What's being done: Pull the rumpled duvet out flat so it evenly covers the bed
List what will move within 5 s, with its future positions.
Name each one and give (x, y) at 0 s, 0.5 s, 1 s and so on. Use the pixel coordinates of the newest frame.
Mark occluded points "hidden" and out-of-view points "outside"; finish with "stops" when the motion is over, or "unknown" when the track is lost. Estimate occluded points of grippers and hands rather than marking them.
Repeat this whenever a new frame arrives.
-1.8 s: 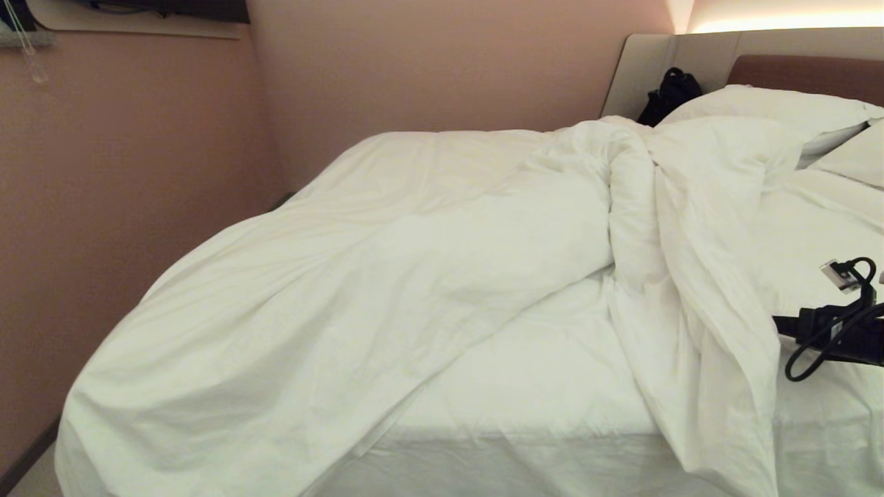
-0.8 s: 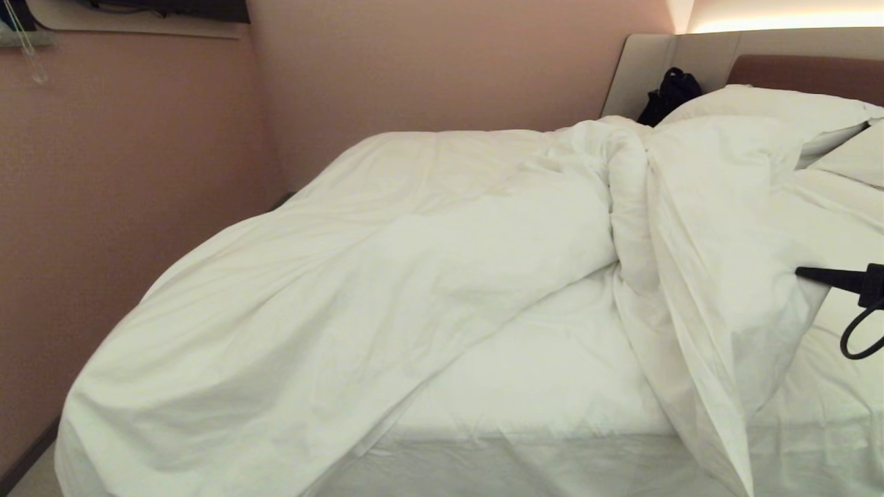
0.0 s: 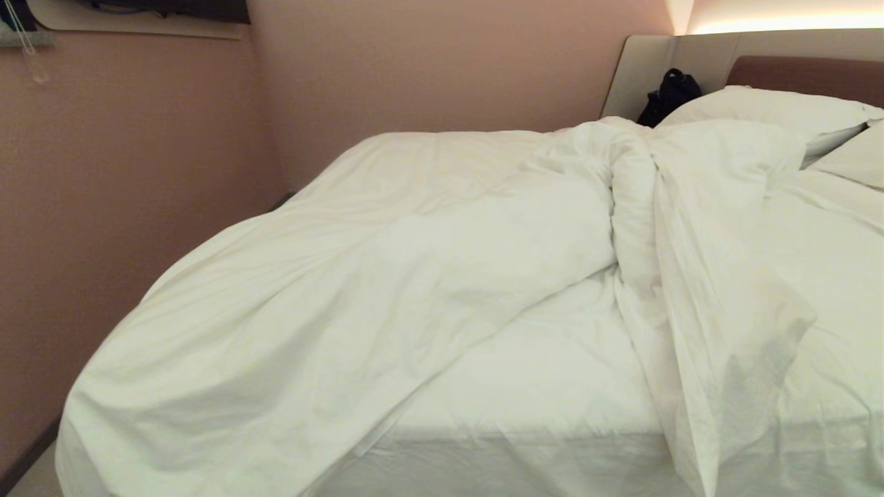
robot's right gripper: outside (877, 215) (742, 207) (720, 222) (686, 238) (689, 242) (692, 247) (681, 258) stops

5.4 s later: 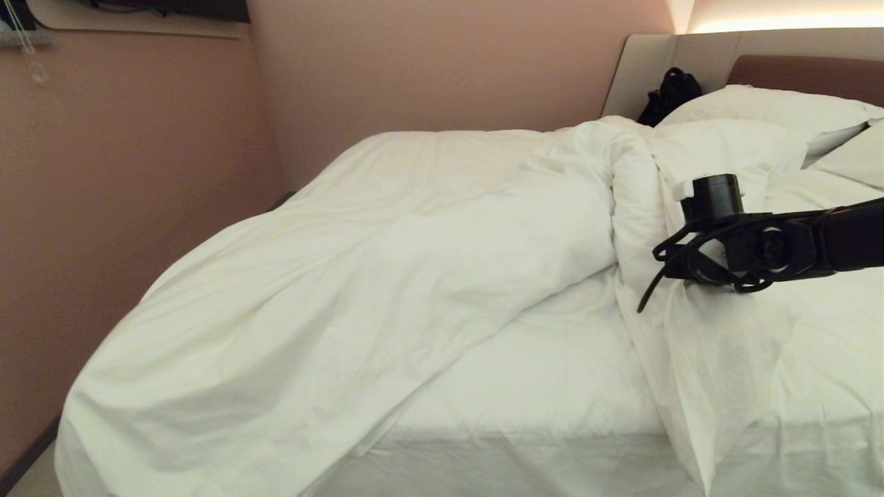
white duvet: (431, 282) (431, 280) (432, 279) (436, 278) (441, 277) (449, 277) (457, 278) (464, 279) stops
robot's right gripper: (689, 258) (706, 244) (750, 221) (797, 201) (829, 186) (853, 175) outside outside outside stops

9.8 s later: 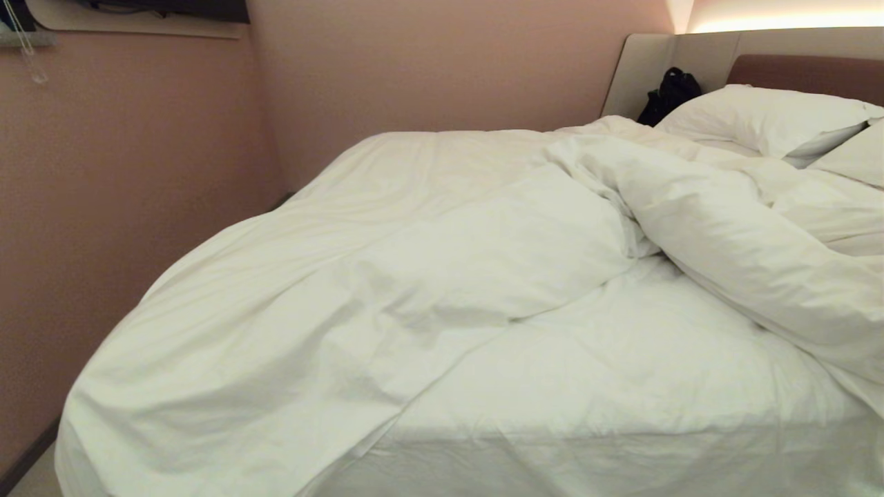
robot's right gripper: outside outside outside outside outside (727, 208) (638, 230) (641, 233) (642, 238) (626, 246) (612, 254)

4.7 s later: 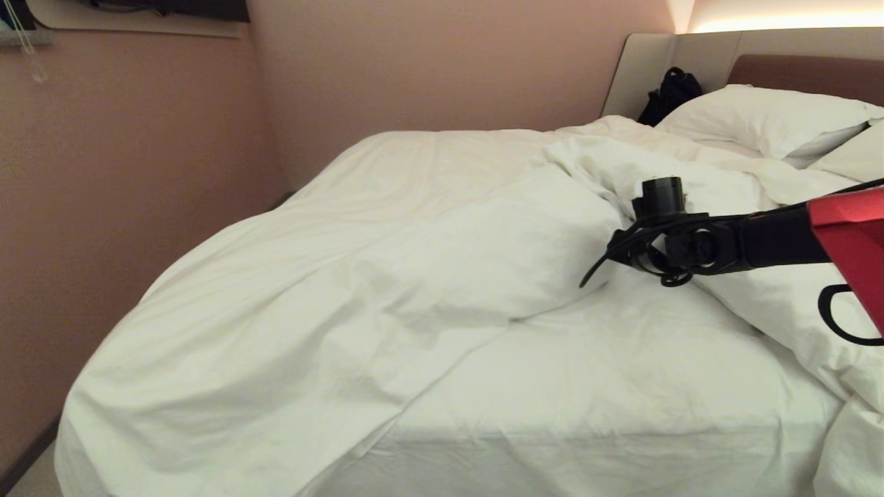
robot's right gripper: (619, 249) (611, 255) (611, 254) (611, 256) (586, 258) (565, 257) (554, 253) (551, 246) (554, 236) (590, 197) (673, 130)

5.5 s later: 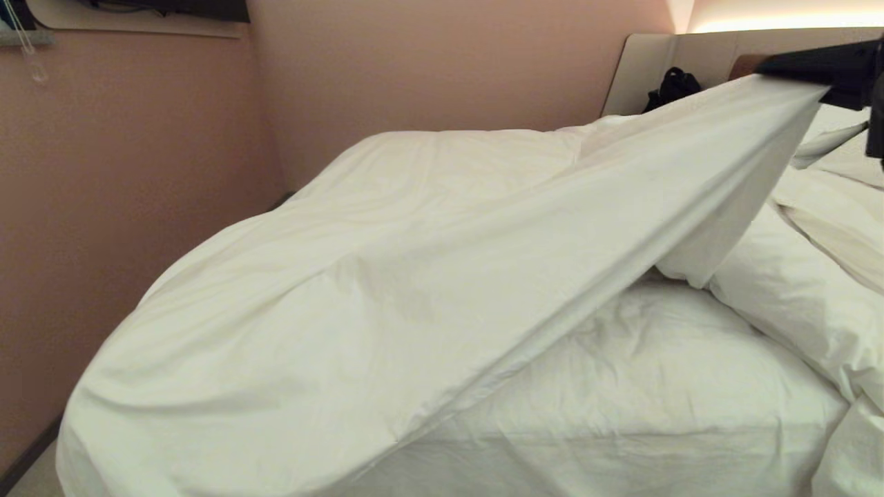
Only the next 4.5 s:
white duvet: (475, 280) (489, 281) (494, 289) (497, 298) (497, 305) (498, 313) (500, 322) stops
robot's right gripper: (791, 54) outside outside outside outside outside outside outside outside (862, 211)

